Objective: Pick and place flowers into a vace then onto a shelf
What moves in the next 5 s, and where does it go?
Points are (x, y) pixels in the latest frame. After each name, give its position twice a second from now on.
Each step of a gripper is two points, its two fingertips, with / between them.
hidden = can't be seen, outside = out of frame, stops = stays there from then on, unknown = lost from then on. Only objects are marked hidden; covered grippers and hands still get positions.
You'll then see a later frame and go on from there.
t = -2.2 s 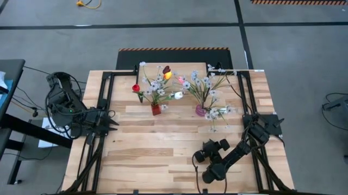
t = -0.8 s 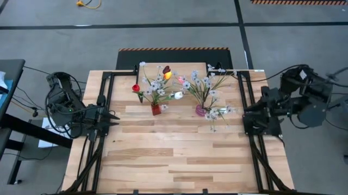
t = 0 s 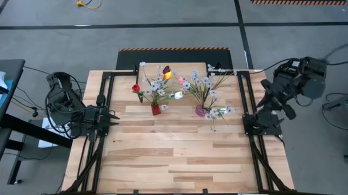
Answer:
robot's right gripper: (258, 113)/(256, 110) (254, 116)/(252, 113) (247, 119)/(247, 117) (241, 107)/(243, 106) (241, 96)/(243, 96) (239, 97)/(241, 97) (239, 84)/(243, 84) (238, 86)/(241, 86) (237, 82)/(240, 83) (248, 79)/(251, 80) (243, 85)/(246, 85)

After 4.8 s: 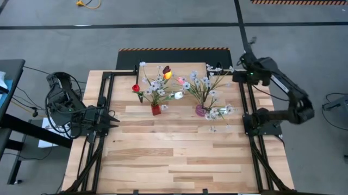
robot's left gripper: (120, 123)/(119, 126) (120, 123)/(119, 126) (120, 123)/(119, 126) (120, 123)/(119, 126) (120, 122)/(120, 126) (120, 122)/(120, 126) (121, 115)/(121, 119) stops
robot's right gripper: (246, 82)/(249, 83) (242, 87)/(245, 86) (247, 74)/(250, 74) (238, 90)/(240, 88) (232, 93)/(234, 91) (228, 95)/(230, 93) (233, 105)/(234, 102) (244, 103)/(246, 100) (241, 104)/(242, 102) (240, 118)/(241, 116) (242, 127)/(244, 125)

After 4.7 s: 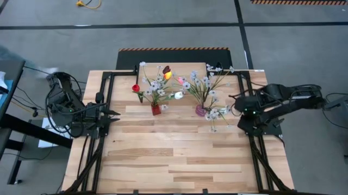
robot's left gripper: (121, 116)/(121, 119) (121, 116)/(121, 119) (121, 118)/(121, 121) (121, 118)/(121, 122) (121, 119)/(120, 123) (121, 120)/(120, 124) (121, 120)/(120, 124) (121, 120)/(120, 124) (121, 121)/(120, 125) (121, 122)/(121, 126) (123, 124)/(123, 128)
robot's right gripper: (242, 123)/(243, 121) (239, 127)/(240, 125) (239, 136)/(243, 131) (232, 137)/(238, 132) (222, 138)/(229, 133) (215, 137)/(222, 134) (209, 132)/(216, 129) (205, 125)/(213, 123) (205, 118)/(213, 116) (203, 115)/(211, 113) (198, 116)/(206, 113)

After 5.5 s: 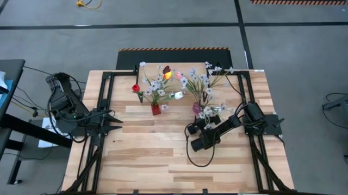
robot's right gripper: (196, 115)/(203, 112) (193, 117)/(200, 113) (196, 120)/(203, 118) (204, 135)/(209, 128) (208, 124)/(211, 120) (202, 119)/(207, 115) (201, 117)/(206, 113) (199, 113)/(204, 108) (196, 111)/(201, 106) stops

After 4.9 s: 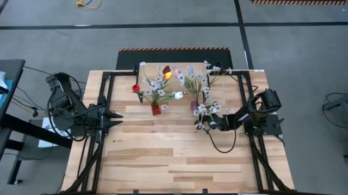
purple vase with flowers: (199, 93) (202, 91) (202, 86) (201, 78) (200, 69) (199, 60) (197, 57) stops
robot's right gripper: (195, 110)/(199, 106) (194, 111)/(198, 107) (195, 108)/(199, 103) (194, 101)/(198, 96) (195, 91)/(200, 86) (196, 82)/(201, 77) (191, 79)/(196, 75) (192, 78)/(198, 74) (191, 80)/(197, 75) (190, 82)/(197, 76) (193, 83)/(199, 78)

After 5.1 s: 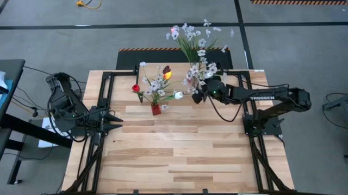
robot's left gripper: (124, 122)/(123, 125) (124, 122)/(123, 125) (124, 122)/(123, 126) (133, 131)/(133, 136) (145, 136)/(148, 141) (154, 131)/(158, 134) (156, 124)/(160, 127) (154, 117)/(159, 120) (149, 123)/(153, 127) (143, 113)/(149, 117) (140, 112)/(146, 116)
robot's right gripper: (193, 85)/(199, 79) (194, 90)/(200, 84) (201, 97)/(206, 89) (211, 109)/(215, 102) (221, 119)/(224, 111) (229, 123)/(231, 114) (232, 127)/(233, 118) (232, 126)/(232, 117) (231, 123)/(232, 115) (230, 122)/(232, 113) (229, 119)/(231, 111)

